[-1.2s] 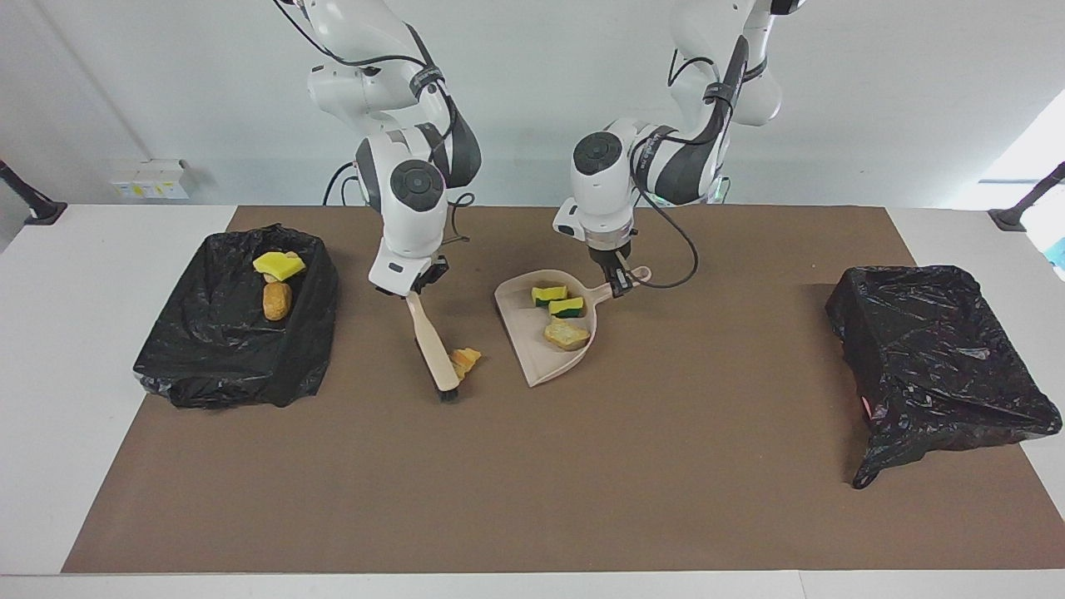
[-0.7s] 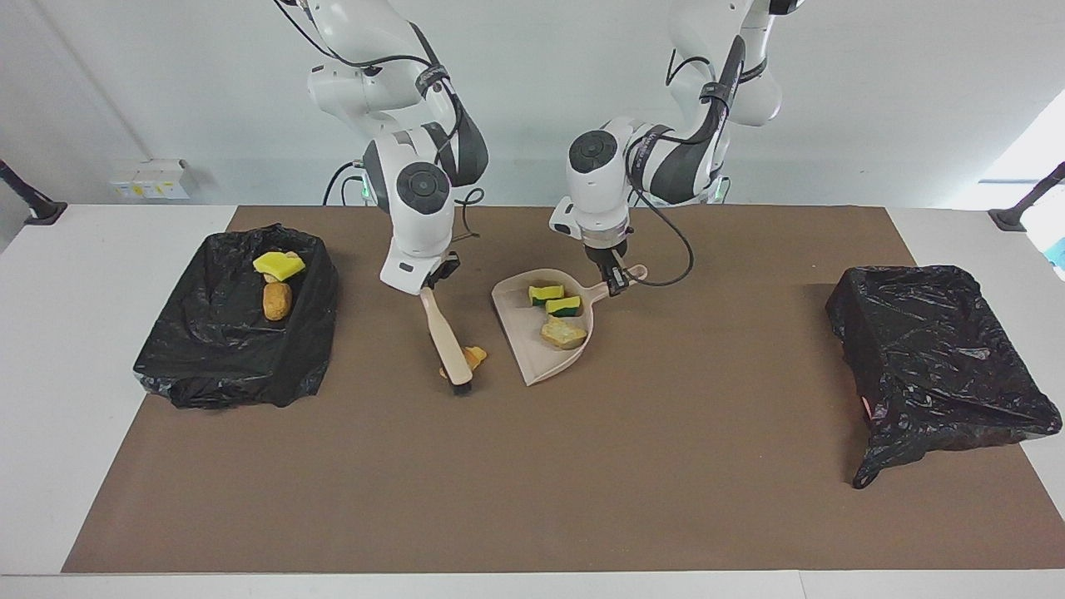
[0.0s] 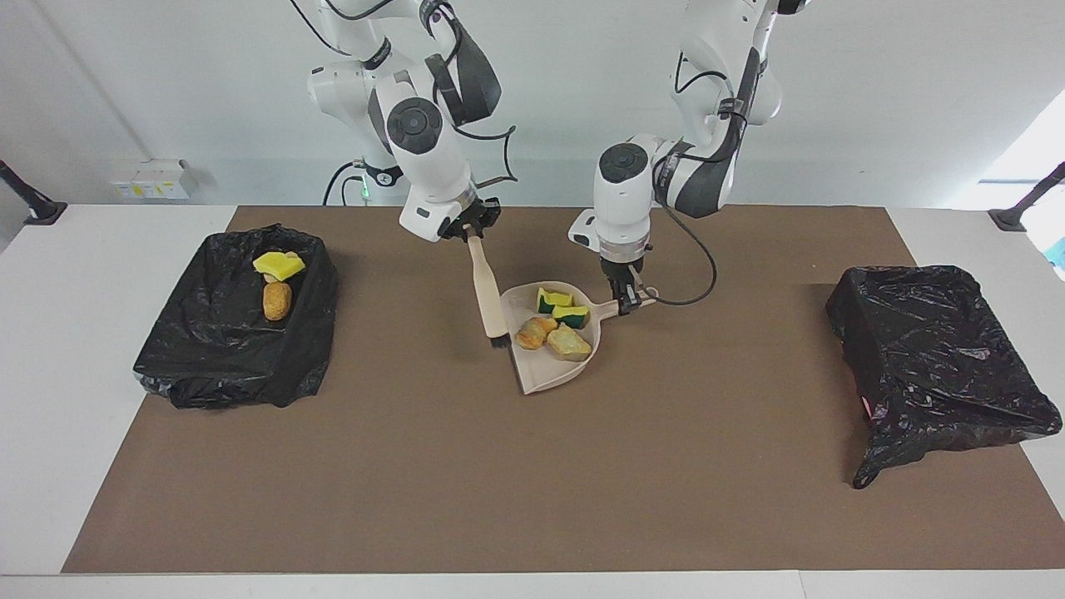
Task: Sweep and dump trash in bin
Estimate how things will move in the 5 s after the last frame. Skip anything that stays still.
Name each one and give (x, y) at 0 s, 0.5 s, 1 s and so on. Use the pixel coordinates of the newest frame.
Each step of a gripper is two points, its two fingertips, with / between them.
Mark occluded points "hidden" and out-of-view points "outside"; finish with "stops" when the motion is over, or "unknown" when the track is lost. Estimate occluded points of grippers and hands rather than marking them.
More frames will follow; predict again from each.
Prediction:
beige hand brush with black bristles: (486, 289) (478, 278) (518, 225) (531, 228) (548, 238) (542, 238) stops
beige dustpan: (554, 334) (572, 344) (656, 356) (768, 338) (926, 300) (986, 310) (1007, 309) (1031, 286) (982, 295) (920, 310) (865, 326)
golden croissant piece: (536, 333) (554, 343) (635, 353) (745, 334) (902, 297) (955, 308) (910, 341) (900, 346) stops
pale bread chunk: (569, 343) (589, 353) (674, 367) (788, 352) (952, 314) (1011, 321) (953, 371) (945, 381) stops
yellow-green sponge piece: (554, 299) (572, 310) (652, 318) (760, 298) (915, 262) (970, 273) (941, 312) (937, 335) stops
yellow-green sponge piece: (571, 314) (589, 324) (673, 334) (785, 319) (946, 279) (1003, 286) (970, 335) (979, 361) stops
robot's left gripper: (618, 303)/(623, 314) (675, 319)/(681, 331) (777, 321)/(786, 335) (899, 301)/(910, 316) (1024, 264)/(1037, 278) outside outside outside outside (979, 258)/(991, 272) (870, 294)/(883, 307)
robot's right gripper: (466, 238)/(479, 234) (484, 196)/(497, 195) (512, 184)/(524, 182) (528, 189)/(540, 188) (541, 199)/(552, 199) (537, 202)/(559, 201) (527, 222)/(570, 221) (475, 242)/(521, 246) (410, 248)/(456, 255) (362, 228)/(412, 235) (283, 199)/(338, 203)

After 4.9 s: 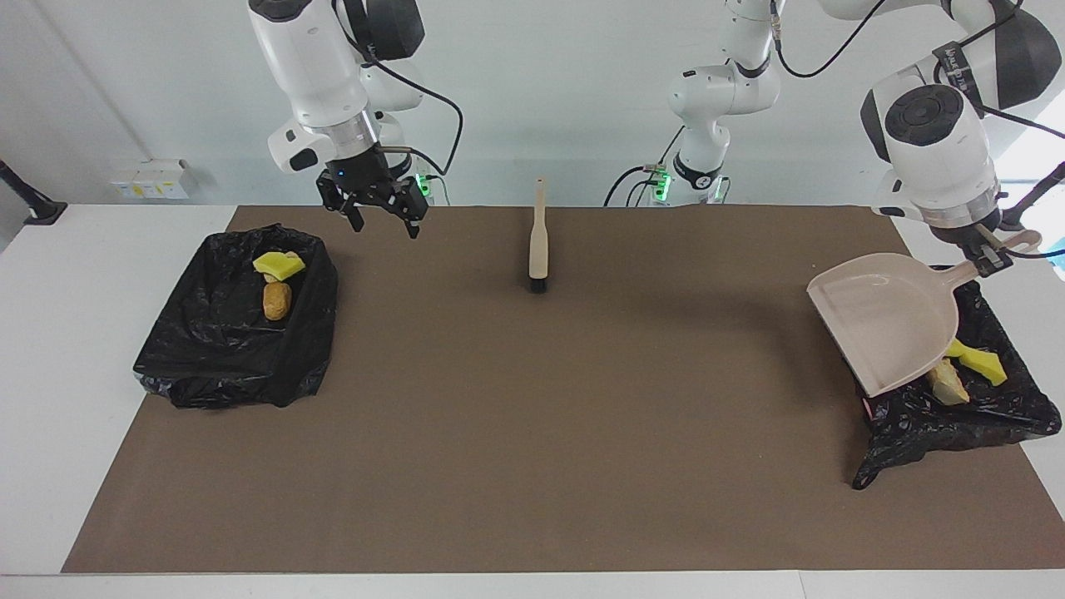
beige dustpan: (892, 316) (706, 388) (638, 388) (579, 387) (557, 390) stops
robot's left gripper: (894, 286)/(906, 299) (754, 323)/(768, 333) (649, 313)/(665, 318) (581, 311)/(597, 312) (547, 325)/(563, 325) (550, 327)/(592, 325) (639, 348)/(690, 342) (736, 345)/(791, 346) (814, 295)/(871, 297) (813, 254)/(871, 257) (795, 249)/(853, 253)
robot's right gripper: (300, 206)/(354, 210) (230, 184)/(288, 184) (245, 186)/(304, 186) (237, 186)/(297, 187) stops

